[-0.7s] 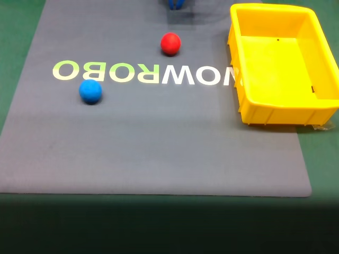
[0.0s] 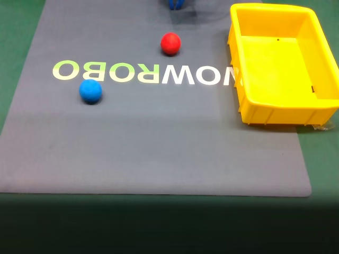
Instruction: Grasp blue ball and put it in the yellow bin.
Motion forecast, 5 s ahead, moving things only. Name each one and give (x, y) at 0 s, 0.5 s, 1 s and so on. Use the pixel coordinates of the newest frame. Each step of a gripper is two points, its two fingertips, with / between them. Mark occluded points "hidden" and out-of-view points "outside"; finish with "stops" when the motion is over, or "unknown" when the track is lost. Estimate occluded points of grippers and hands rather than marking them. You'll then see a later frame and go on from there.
blue ball: (91, 91) (91, 91) (91, 91) (91, 91) (91, 91) (91, 91) (85, 90) (83, 88) (123, 48) (212, 6) (290, 0)
blue robot gripper: (172, 9)/(177, 9) (146, 6)/(165, 10) (120, 4)/(152, 11) (97, 10)/(140, 20) (87, 49)/(128, 57) (76, 77)/(117, 86) (71, 93)/(100, 100) (73, 96)/(93, 101) (112, 58)/(134, 63) (201, 16)/(224, 17) (283, 7)/(301, 4)

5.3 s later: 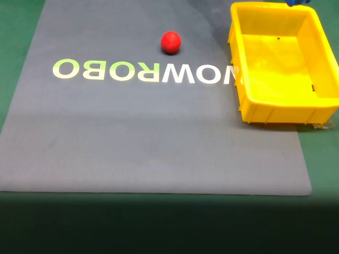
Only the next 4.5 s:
blue ball: (297, 0) (284, 62) (294, 66) (301, 69) stops
blue robot gripper: (290, 6)/(308, 2) (286, 7)/(318, 0) outside outside (172, 9)/(176, 8) (170, 7)/(176, 7) stops

